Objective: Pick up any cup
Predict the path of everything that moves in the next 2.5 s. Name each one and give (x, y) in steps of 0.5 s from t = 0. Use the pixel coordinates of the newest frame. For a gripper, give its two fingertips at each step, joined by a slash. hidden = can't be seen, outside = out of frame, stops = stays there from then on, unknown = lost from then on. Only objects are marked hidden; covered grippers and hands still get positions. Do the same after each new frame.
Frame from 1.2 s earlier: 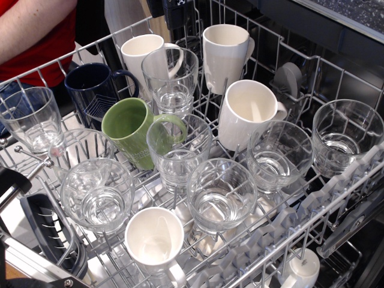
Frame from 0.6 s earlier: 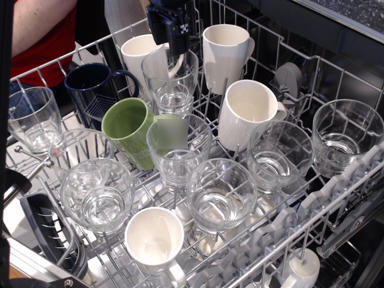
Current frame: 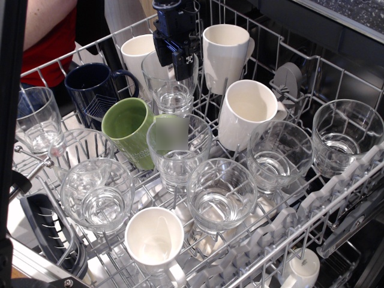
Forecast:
tall clear drinking glass: (171, 82) (171, 82) (171, 82) (170, 81) (163, 73) (163, 62)
black robot gripper: (165, 65)/(183, 79) (170, 76)/(187, 94) (177, 80)/(188, 93) (180, 80)/(186, 87) (168, 73)/(173, 80) (171, 61)/(176, 67)

